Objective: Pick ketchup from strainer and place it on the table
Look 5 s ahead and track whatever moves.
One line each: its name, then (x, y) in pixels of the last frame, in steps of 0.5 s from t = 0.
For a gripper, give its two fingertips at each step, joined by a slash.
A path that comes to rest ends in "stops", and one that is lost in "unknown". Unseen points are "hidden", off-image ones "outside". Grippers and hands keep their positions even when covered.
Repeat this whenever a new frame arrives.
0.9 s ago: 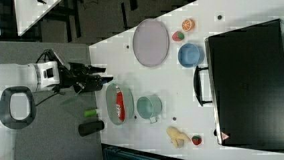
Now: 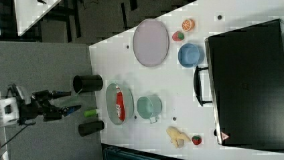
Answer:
red ketchup bottle: (120, 105) (120, 105) (120, 105) (120, 105) (120, 105) (119, 103) (119, 103) (112, 100) (99, 96) (85, 92) (105, 71)
black robot gripper: (71, 93)/(81, 107) (76, 108)/(84, 115) (83, 118)/(91, 120) (101, 116)/(108, 118) (119, 115)/(124, 115) (120, 112)/(124, 113) (121, 110)/(125, 111) (115, 109)/(119, 110) (102, 106)/(107, 106) (89, 102)/(95, 103) (109, 83)/(115, 85)

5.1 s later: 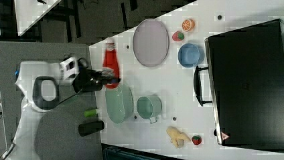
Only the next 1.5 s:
red ketchup bottle: (111, 66) (140, 62) (159, 69) (170, 77)
black robot gripper: (115, 78)/(121, 80) (144, 75)/(150, 78) (162, 83)/(167, 85) (171, 91)/(175, 94)

